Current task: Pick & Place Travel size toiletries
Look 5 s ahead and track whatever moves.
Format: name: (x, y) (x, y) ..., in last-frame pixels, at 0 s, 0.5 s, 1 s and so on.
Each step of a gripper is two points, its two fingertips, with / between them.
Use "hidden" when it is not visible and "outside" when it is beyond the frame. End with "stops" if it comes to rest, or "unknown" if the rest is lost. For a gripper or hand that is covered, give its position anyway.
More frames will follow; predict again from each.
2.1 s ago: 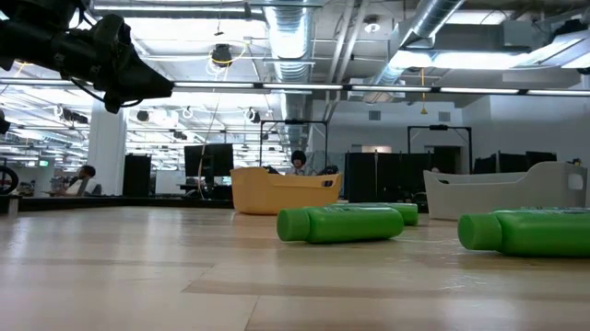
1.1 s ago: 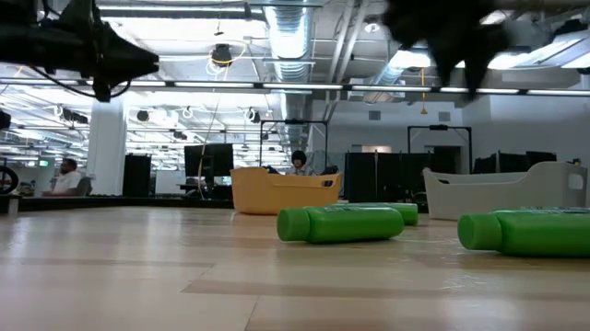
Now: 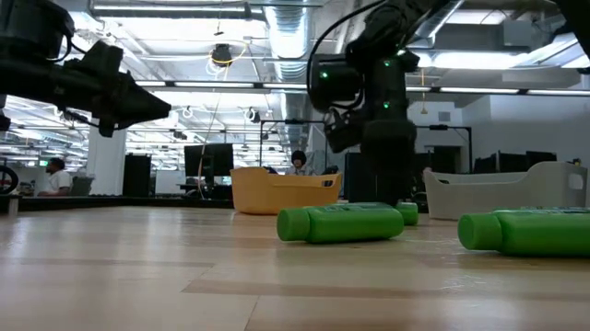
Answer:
green travel bottle: (383, 214) (374, 213) (364, 211) (360, 192) (365, 144) (459, 141) (501, 171) hidden hidden hidden hidden
robot's left gripper: (169, 115)/(171, 109) (169, 116)/(172, 111) (169, 107)/(170, 101) (164, 83)/(165, 76) (164, 72)/(163, 64) (161, 65)/(158, 55) stops
robot's right gripper: (386, 210)/(385, 211) (384, 224)/(384, 224) (373, 223)/(373, 223) (356, 207)/(358, 209) (372, 151)/(374, 156) (471, 144)/(479, 147) (503, 184)/(511, 185) (501, 206)/(512, 205) (471, 174)/(486, 177) (378, 117)/(395, 127) (341, 169)/(360, 173)

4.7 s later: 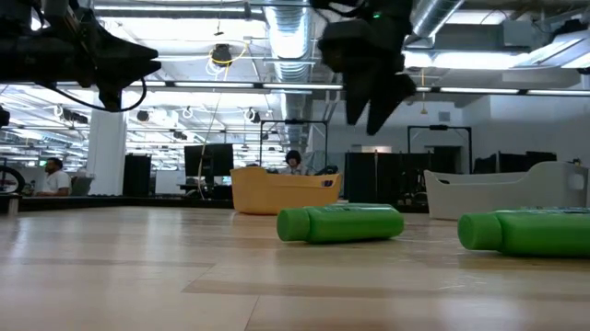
green travel bottle: (356, 216) (356, 216) (356, 216) (401, 185) (446, 154) (491, 164) hidden hidden hidden hidden hidden
robot's right gripper: (350, 124)/(368, 135) (339, 194)/(358, 195) (336, 225)/(355, 225) (342, 202)/(351, 204) (400, 136)/(408, 139) (482, 175)/(495, 174) (489, 195)/(502, 189) (460, 161)/(475, 160) (527, 144)/(539, 150) outside outside

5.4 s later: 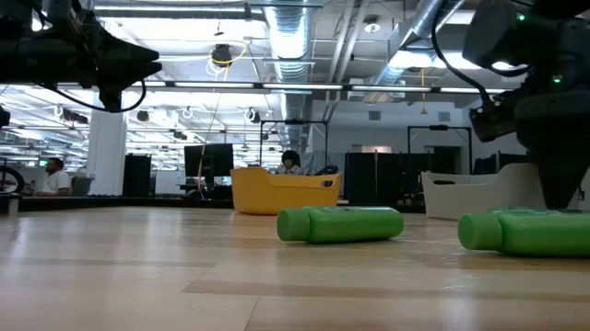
green travel bottle: (523, 222) (518, 222) (524, 223) (521, 223) (513, 223) (506, 222) (442, 175) (436, 152) (452, 161) (469, 175) hidden
robot's right gripper: (550, 211)/(555, 215) (530, 213)/(564, 219) (509, 229)/(543, 229) (506, 237)/(540, 235) (490, 227)/(528, 224) (488, 227)/(516, 225) (441, 195)/(463, 200) (434, 153)/(447, 151) (461, 157)/(471, 152) (478, 184)/(490, 177) (461, 187)/(477, 180)

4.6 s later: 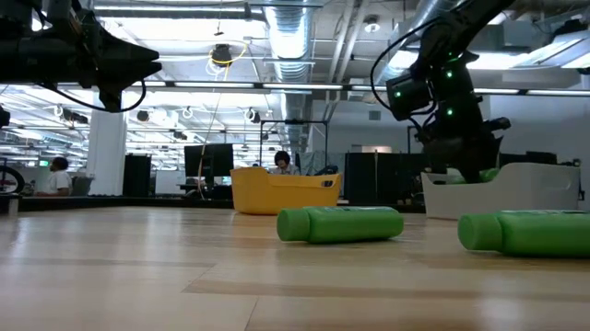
green travel bottle: (535, 234) (535, 234) (535, 234) (535, 234) (554, 236) (553, 235) (535, 208) (477, 151) (475, 153) hidden hidden
robot's right gripper: (474, 188)/(486, 182) (445, 174)/(464, 169) (368, 89)/(386, 103) (410, 122)/(419, 147) (558, 221)/(514, 226) outside/(578, 268) (549, 230)/(530, 232) (434, 131)/(439, 132) (471, 161)/(480, 157) (464, 175)/(483, 168) (346, 83)/(361, 95)

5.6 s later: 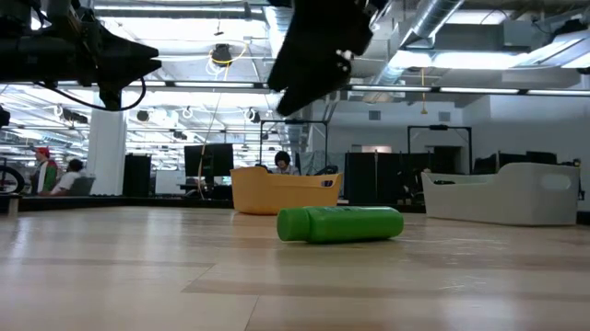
green travel bottle: (340, 224) (347, 225) (354, 225) (356, 212) (373, 164) (448, 157) hidden hidden hidden hidden hidden
robot's left gripper: (162, 64)/(159, 55) (162, 64)/(159, 55) (162, 65)/(159, 55) (162, 64)/(159, 55) (162, 64)/(159, 55) (162, 64)/(159, 55) (162, 64)/(159, 55) (165, 73)/(163, 64) (168, 85)/(167, 77) stops
robot's right gripper: (275, 87)/(281, 111) (319, 177)/(302, 184) (372, 265)/(339, 255) (356, 262)/(346, 259) (351, 179)/(348, 182) (437, 167)/(445, 167) (469, 176)/(484, 173) (455, 170)/(480, 165) (425, 144)/(449, 147) (372, 134)/(393, 143) (356, 131)/(376, 143)

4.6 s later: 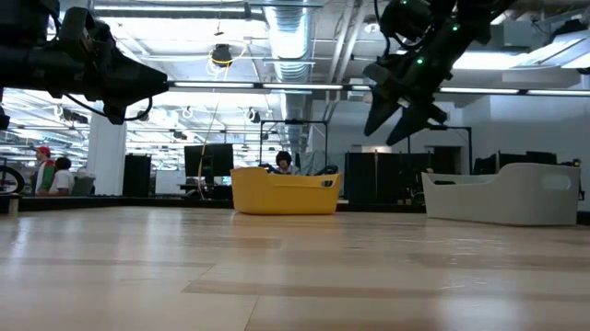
robot's left gripper: (169, 89)/(168, 81) (169, 88)/(168, 80) (169, 88)/(168, 80) (169, 88)/(168, 80) (169, 88)/(168, 80) (169, 87)/(168, 79) (169, 81)/(168, 73) (170, 80)/(168, 72) (167, 71)/(165, 62) (160, 51)/(157, 41) (160, 50)/(157, 40)
robot's right gripper: (365, 134)/(386, 144) (356, 131)/(376, 142) (350, 124)/(368, 137) (349, 92)/(364, 108) (371, 37)/(380, 57) outside/(405, 17) (436, 0)/(433, 29) (457, 16)/(449, 48) (455, 52)/(448, 85) (452, 69)/(447, 95) (450, 85)/(448, 98)

